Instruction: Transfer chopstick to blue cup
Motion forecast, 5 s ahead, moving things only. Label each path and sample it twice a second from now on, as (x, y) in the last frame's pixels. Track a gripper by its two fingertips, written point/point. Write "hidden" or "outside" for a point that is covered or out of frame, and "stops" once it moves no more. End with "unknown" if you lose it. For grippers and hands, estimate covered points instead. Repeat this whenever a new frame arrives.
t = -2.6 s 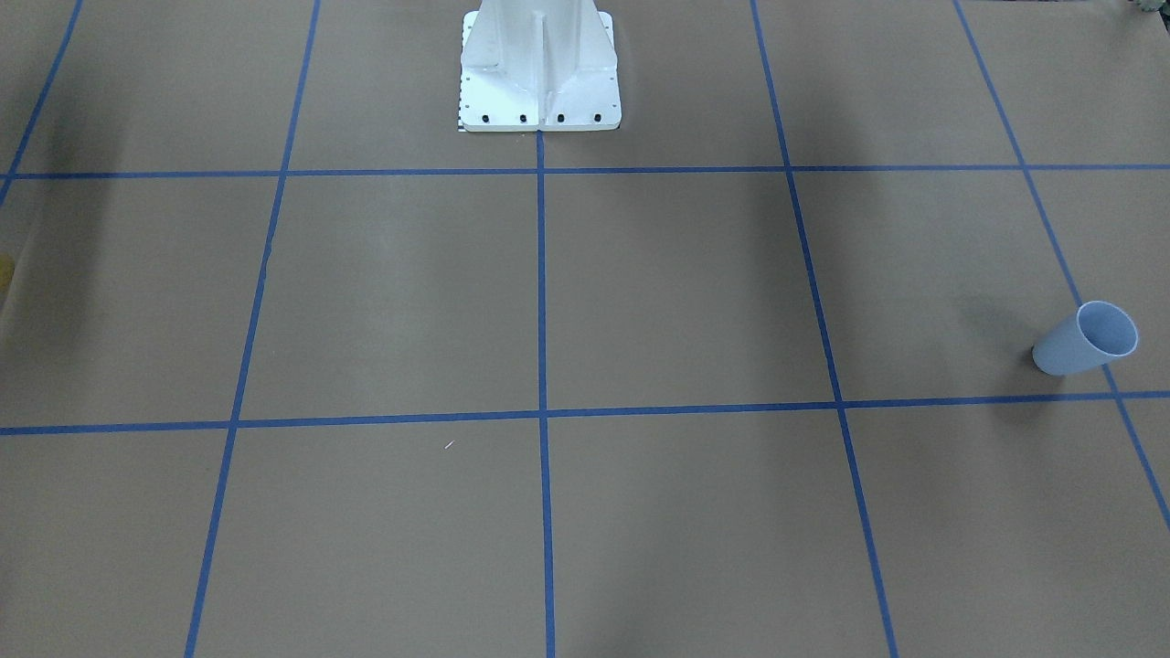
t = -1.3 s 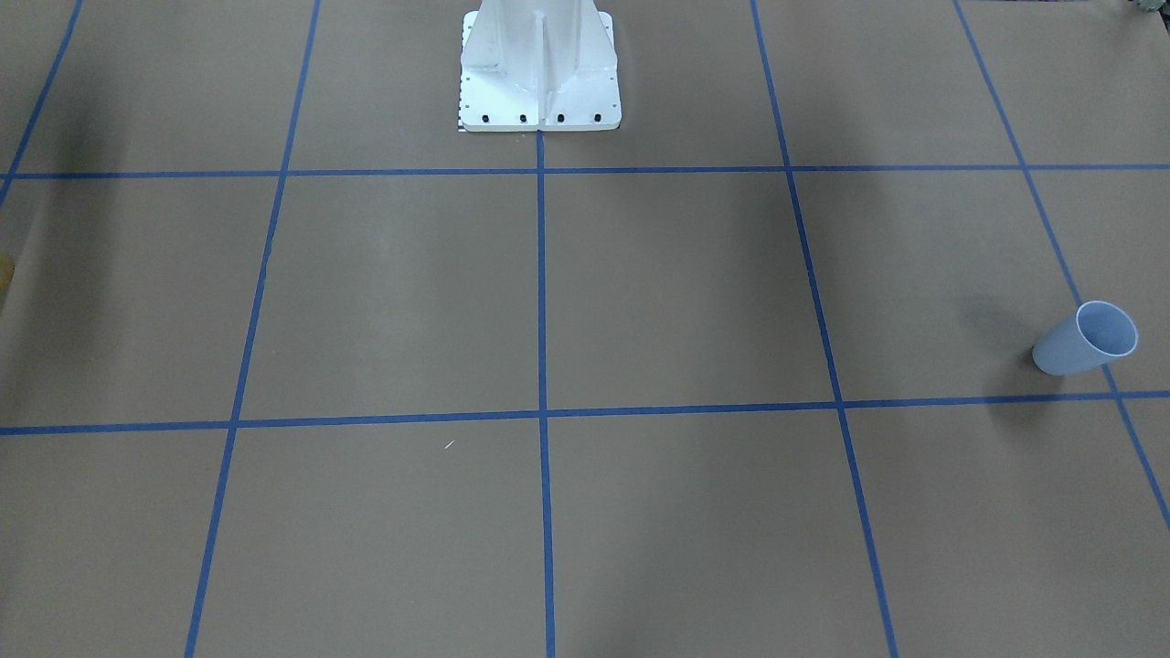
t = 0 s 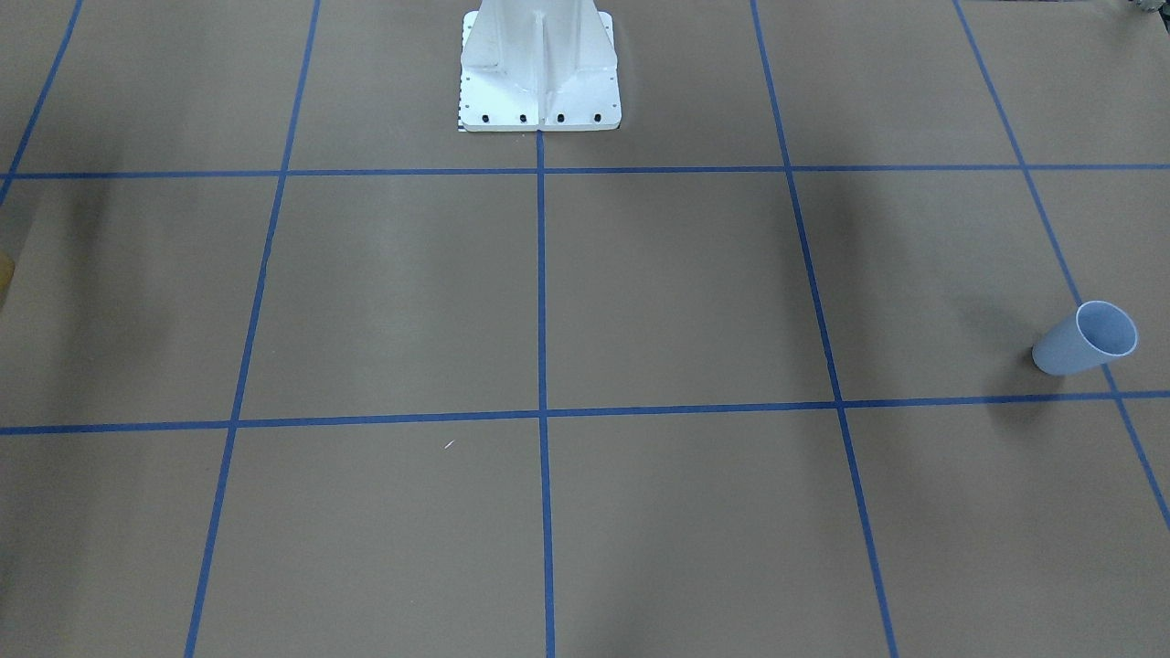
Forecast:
blue cup: (1084, 340) (1084, 340) (1084, 340) (1082, 341) (1070, 340) (1039, 336) (938, 324) (769, 303) (600, 282) (545, 270) (541, 266)
robot's left gripper: outside outside outside/(1123, 330) (1157, 351)/(1108, 338) (1115, 348)/(1112, 347) (1064, 345)/(1061, 344) (903, 339)/(899, 338) (700, 305)/(696, 305) (593, 274)/(590, 274) (577, 264)/(572, 264) (607, 257)/(548, 252)
robot's right gripper: outside (22, 265)/outside stops

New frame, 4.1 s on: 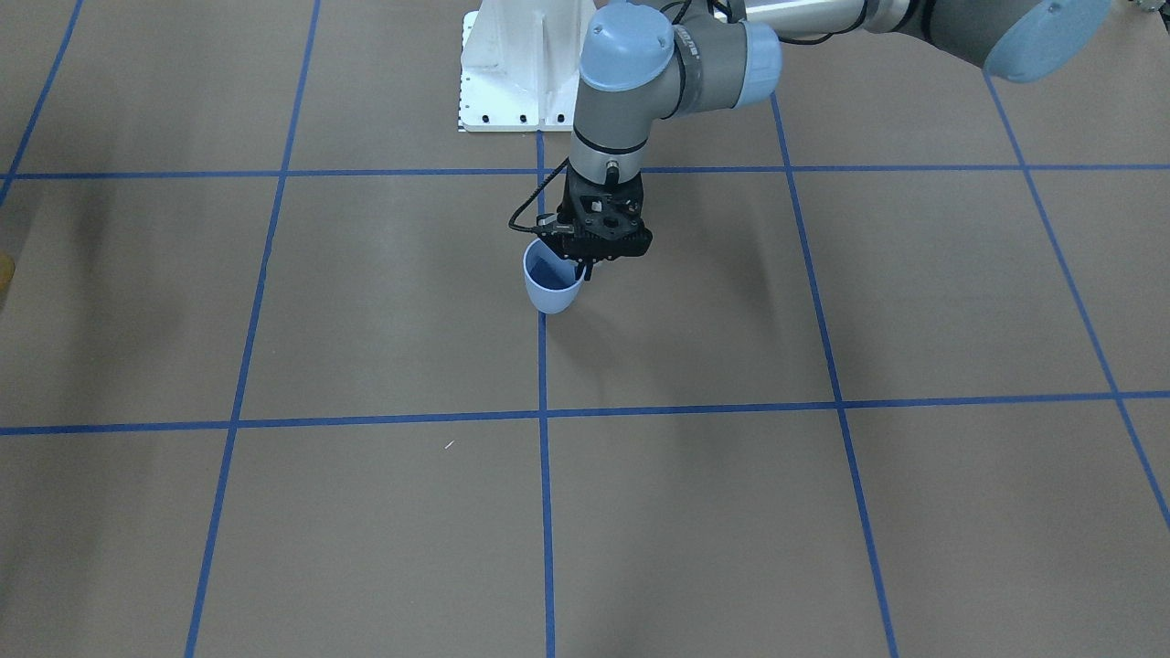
robot's left gripper: (581, 268)/(578, 267) (586, 265)/(563, 264) (628, 253)/(560, 245) (863, 273)/(782, 249) (1154, 287)/(1067, 250) outside/(1136, 238) stops
robot's right gripper: (22, 270)/outside (22, 270)/outside (21, 272)/outside outside outside outside outside outside outside outside outside

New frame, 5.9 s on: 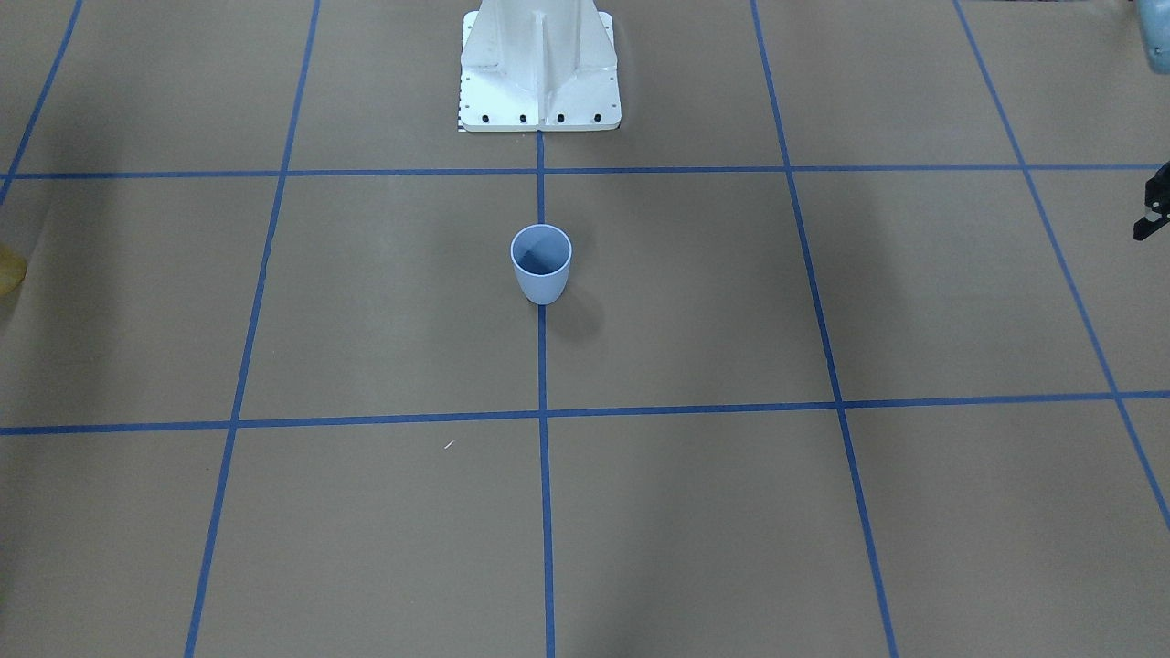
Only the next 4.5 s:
pink chopstick: hidden hidden (340, 190) (443, 192) (510, 206) (520, 228) (527, 247) (530, 263) stops
robot's left gripper: outside/(1145, 240) outside outside outside outside outside outside outside outside outside
robot's right gripper: outside (55, 223)/(47, 223) (338, 212)/(330, 211) (479, 207)/(472, 205) (491, 234)/(485, 231) (500, 246)/(493, 244) (539, 259)/(511, 251) (531, 274)/(454, 256) (302, 332)/(208, 324) outside

